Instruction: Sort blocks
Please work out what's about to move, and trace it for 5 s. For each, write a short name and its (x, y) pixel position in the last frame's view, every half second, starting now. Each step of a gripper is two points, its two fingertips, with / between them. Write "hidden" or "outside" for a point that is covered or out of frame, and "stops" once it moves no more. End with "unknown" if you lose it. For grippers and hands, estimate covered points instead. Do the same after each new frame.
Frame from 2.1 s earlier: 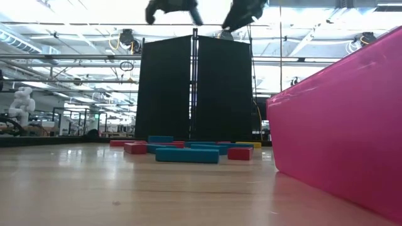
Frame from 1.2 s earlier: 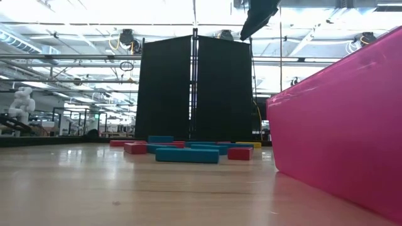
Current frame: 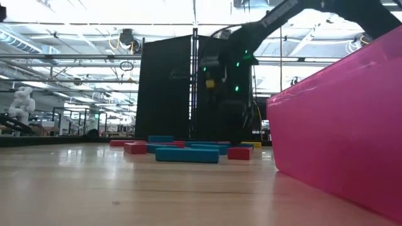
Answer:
blue block: (236, 148) (236, 148) (223, 87) hidden hidden hidden hidden hidden hidden hidden (48, 14)
left gripper: outside (28, 59)/(33, 40) (100, 42)/(113, 26) (173, 25)/(181, 10) (213, 8)/(213, 0) outside outside outside outside outside (65, 29)/(64, 1)
right gripper: (232, 146)/(237, 144) (234, 148)/(238, 145) (222, 88)/(227, 87) (210, 32)/(216, 32) outside outside outside outside outside (214, 0)/(215, 2) (237, 11)/(235, 19)

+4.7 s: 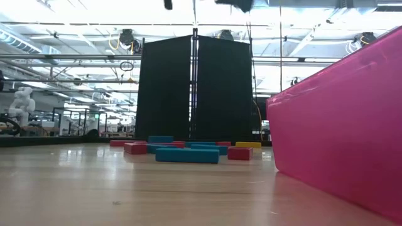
blue block: (161, 139) (161, 139) (161, 139) (161, 139) (161, 139) (161, 139) (158, 139) (155, 139) (155, 139) (155, 139) (153, 129)
left gripper: outside (65, 29)/(64, 1) outside outside outside outside outside outside (30, 67)/(35, 44) (35, 66)/(40, 45) (46, 62)/(52, 41)
right gripper: (214, 0)/(215, 2) (253, 19)/(247, 31) (248, 14)/(243, 29) (236, 21)/(233, 36) (199, 74)/(203, 79) (166, 106)/(172, 110) (151, 125)/(159, 126) (148, 130)/(156, 129) (150, 113)/(159, 116) (153, 125)/(160, 126) (152, 131)/(158, 130)

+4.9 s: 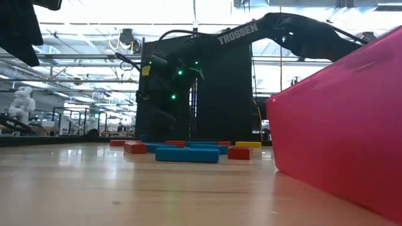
blue block: (153, 138) (153, 94) hidden hidden hidden hidden hidden hidden hidden hidden hidden
left gripper: (38, 66)/(43, 45) (79, 48)/(88, 28) (101, 17)/(104, 5) outside outside outside outside outside outside outside outside
right gripper: (152, 141)/(158, 139) (153, 95)/(159, 94) (164, 17)/(170, 17) outside outside outside outside outside outside outside outside

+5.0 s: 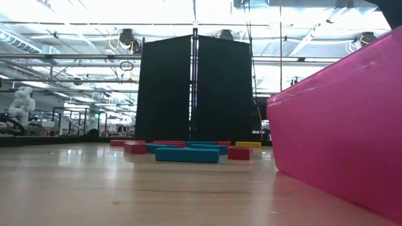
blue block: (209, 149) (209, 149) (209, 149) (209, 149) (209, 149) (209, 149) (209, 149) (209, 149) (211, 149) (185, 39) hidden
left gripper: outside outside (45, 30)/(39, 6) outside outside outside outside outside outside (93, 35)/(107, 6) outside
right gripper: outside outside (222, 0)/(224, 1) (223, 0)/(225, 2) (222, 30)/(225, 32) (220, 80)/(226, 82) (217, 131)/(226, 131) (195, 150)/(206, 146) (200, 151)/(207, 148) (181, 38)/(189, 41) outside

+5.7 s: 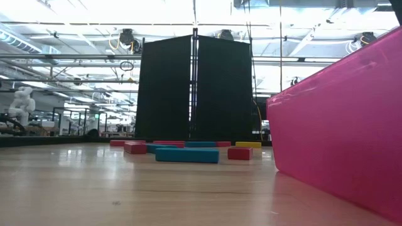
right gripper: outside outside outside outside outside outside outside (206, 47)/(206, 70) (189, 93)/(193, 105) (175, 130)/(182, 133) outside

